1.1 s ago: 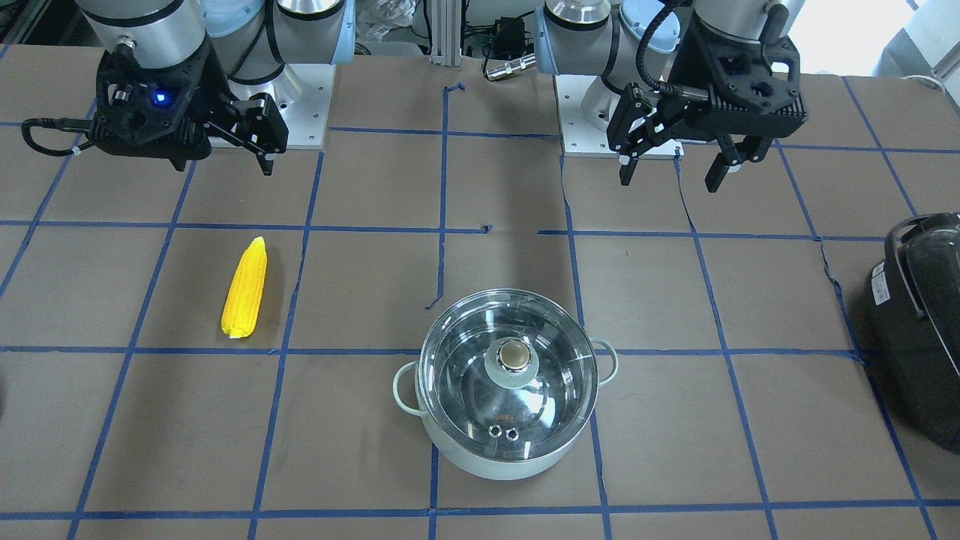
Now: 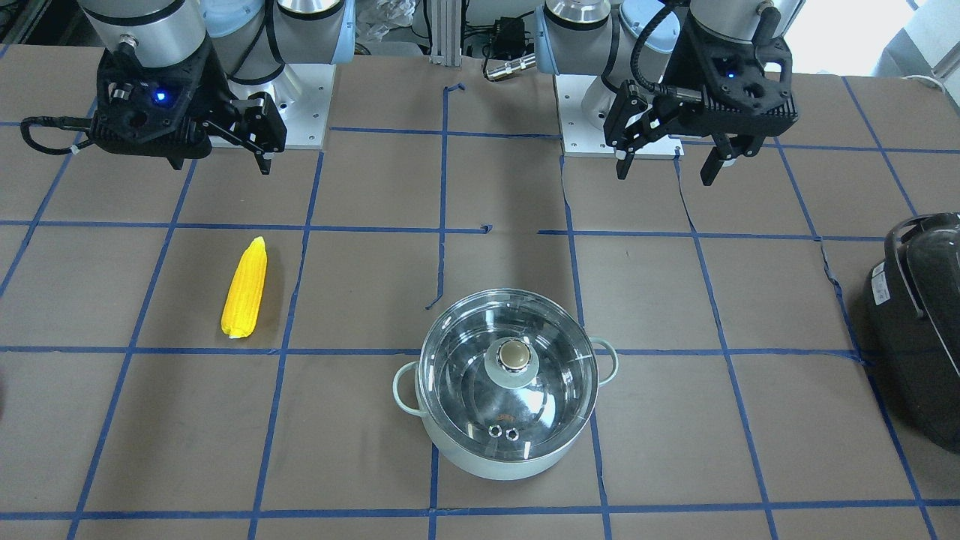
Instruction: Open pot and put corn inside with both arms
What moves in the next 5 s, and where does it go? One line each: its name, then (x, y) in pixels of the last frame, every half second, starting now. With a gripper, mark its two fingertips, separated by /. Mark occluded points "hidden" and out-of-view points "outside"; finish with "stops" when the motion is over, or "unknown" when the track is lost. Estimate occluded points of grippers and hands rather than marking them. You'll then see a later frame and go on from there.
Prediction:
robot's left gripper: (700, 182)/(623, 176) (699, 175)/(623, 170) (701, 169)/(626, 164) (702, 164)/(627, 159) (679, 218)/(606, 218) (587, 320)/(514, 324) (567, 356)/(497, 362) (557, 366)/(492, 371) (543, 368)/(486, 371) (538, 364)/(487, 367) (531, 359)/(492, 361)
robot's right gripper: (265, 169)/(185, 165) (264, 170)/(184, 165) (264, 170)/(184, 165) (265, 172)/(185, 167) (261, 177)/(181, 172) (241, 190)/(163, 182) (229, 241)/(157, 239) (248, 271)/(187, 272) (270, 295)/(217, 295) (273, 297)/(224, 296) (254, 301)/(228, 299)

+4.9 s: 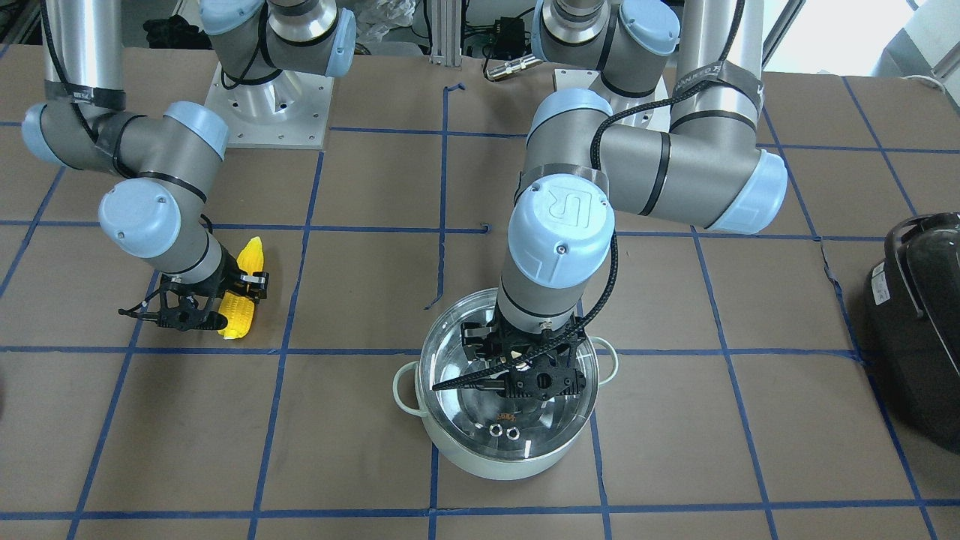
yellow corn cob: (242, 289) (254, 300) (266, 310) (307, 327) (420, 357) (476, 372) (502, 379) (509, 385) stops
glass pot lid with knob: (509, 370) (581, 367) (653, 363) (709, 362) (723, 368) (730, 370) stops
robot's left gripper: (534, 359)/(490, 361) (527, 353)/(491, 355) (605, 337)/(567, 338) (756, 342)/(722, 344) (758, 361)/(729, 362) (750, 361)/(723, 362) (755, 359)/(728, 362) (751, 359)/(725, 361) (754, 361)/(727, 363) (788, 351)/(742, 357) (758, 300)/(699, 309)
robot's right gripper: (258, 299)/(232, 297) (236, 312)/(208, 310) (246, 320)/(221, 318) (327, 337)/(300, 332) (448, 364)/(421, 360) (506, 363)/(480, 362) (521, 375)/(496, 378) (536, 375)/(490, 381) (523, 344)/(454, 352) (377, 323)/(301, 320) (279, 243)/(199, 240)

